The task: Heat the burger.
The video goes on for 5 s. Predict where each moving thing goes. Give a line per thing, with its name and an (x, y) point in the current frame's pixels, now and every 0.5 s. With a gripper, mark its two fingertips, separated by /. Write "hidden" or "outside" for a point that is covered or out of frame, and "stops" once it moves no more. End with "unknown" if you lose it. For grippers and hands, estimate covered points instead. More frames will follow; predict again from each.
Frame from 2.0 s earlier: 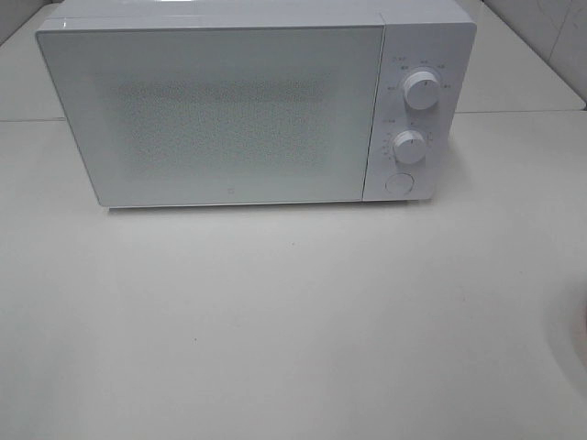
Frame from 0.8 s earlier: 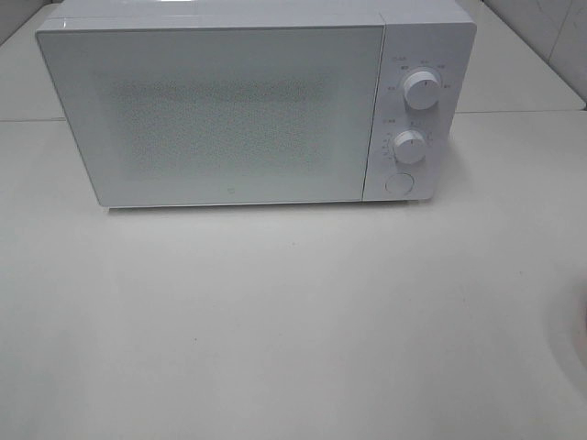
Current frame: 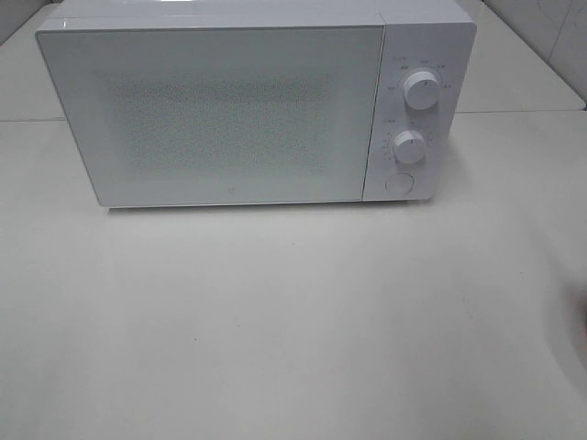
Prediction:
black robot gripper: outside (548, 40)/(558, 38) (515, 67)/(525, 65) (464, 99)/(473, 97) (415, 141)/(423, 139) (436, 153)/(439, 147) (427, 205)/(428, 198) (433, 217)/(433, 210) (427, 201)/(427, 195) (407, 192)/(407, 186) (398, 188)/(398, 182)

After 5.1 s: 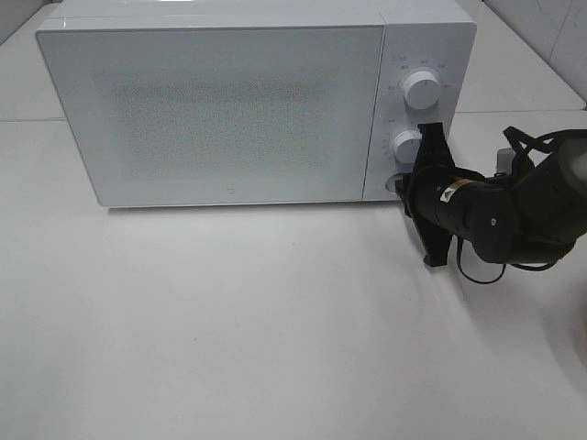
white microwave door: (222, 115) (214, 134) (206, 152) (193, 170) (170, 186) (148, 202) (143, 205) stops
black robot gripper: (397, 188)/(397, 181) (396, 188)/(396, 181) (394, 187)/(394, 180) (396, 187)/(396, 179) (402, 186)/(402, 179) (409, 184)/(409, 178) (415, 211)/(416, 204) (423, 255)/(426, 247) (468, 281)/(472, 275) (541, 288)/(547, 283) (557, 297)/(581, 285)

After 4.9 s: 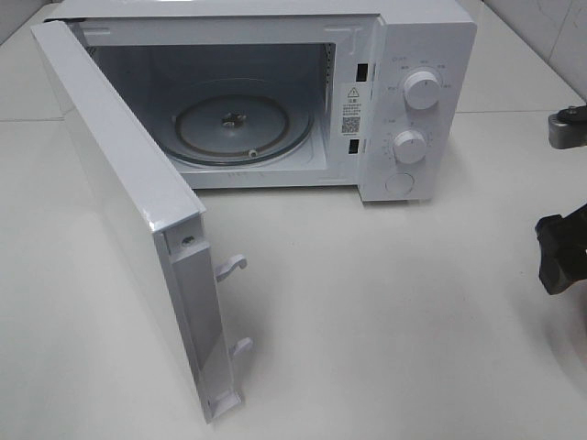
black robot gripper: (551, 292)/(580, 280) (582, 315)/(585, 302) (564, 343)/(585, 321) (566, 335)/(585, 313) (564, 340)/(585, 317) (566, 355)/(585, 336) (577, 351)/(585, 340) (581, 338)/(585, 329) (585, 325)/(585, 318) (585, 312)/(585, 306) (585, 299)/(585, 292)

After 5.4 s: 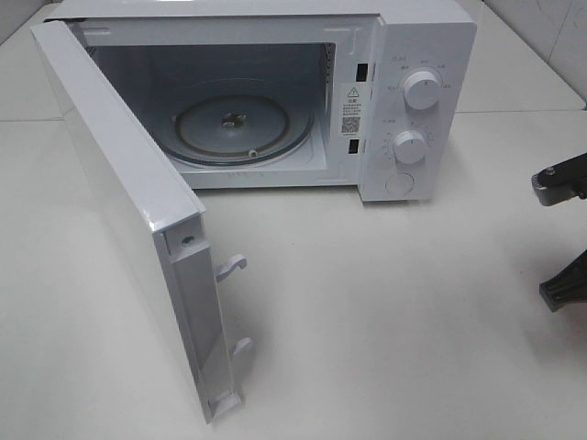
pink plate: hidden hidden (583, 245) (576, 243) (546, 236) (488, 226) (438, 217) (351, 207) (320, 204) (324, 190) (317, 177)
burger: hidden hidden (585, 200) (581, 198) (539, 184) (468, 180) (410, 181) (313, 175) (282, 174) (290, 160) (286, 149)
black robot gripper: (585, 289)/(585, 281) (577, 286)/(579, 278) (567, 284)/(570, 275) (555, 282)/(559, 272) (532, 272)/(536, 262) (488, 259)/(492, 250) (452, 252)/(456, 242) (391, 238)/(394, 229) (370, 233)/(373, 224) (378, 217)/(381, 208) (372, 204)/(376, 195)

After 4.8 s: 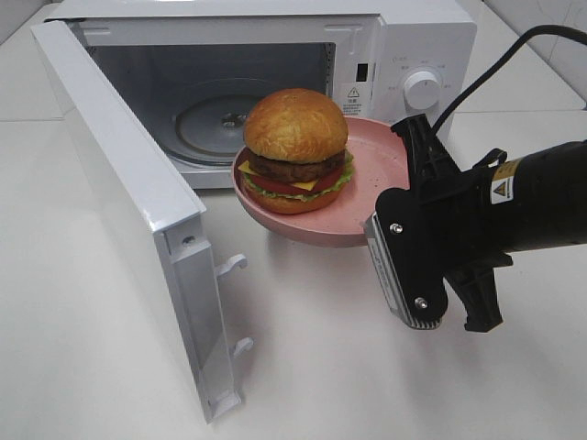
pink plate: (326, 181) (304, 171) (286, 163) (273, 157) (260, 149) (248, 133) (239, 129) (230, 126) (229, 119) (234, 113) (236, 116)
burger: (295, 151) (272, 146) (254, 140) (242, 134) (229, 126) (216, 109) (209, 107) (202, 104) (203, 97) (209, 92) (211, 94)
black robot gripper: (382, 208)/(386, 199) (357, 198)/(361, 189) (336, 190)/(340, 181) (321, 184)/(325, 175) (304, 174)/(308, 165) (282, 154)/(286, 145) (266, 147)/(269, 138) (251, 142)/(255, 134) (247, 134)/(251, 126) (249, 127)/(253, 119) (246, 138)/(252, 110)

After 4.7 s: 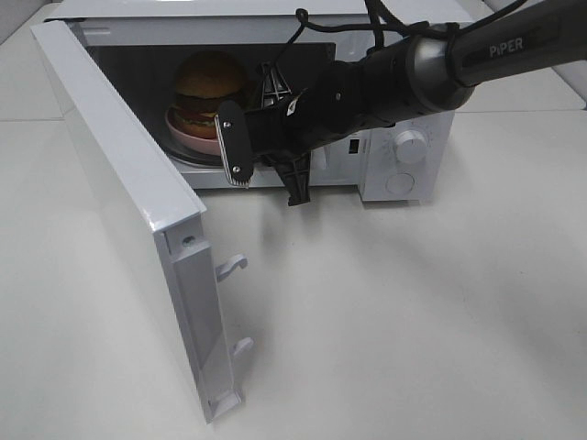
black robot gripper: (249, 128)/(253, 120) (243, 145)/(251, 104) (261, 164)/(270, 113) (280, 194)/(292, 122) (298, 193)/(323, 115) (340, 190)/(373, 122) (444, 187)/(469, 120) (506, 185)/(526, 119) outside outside outside

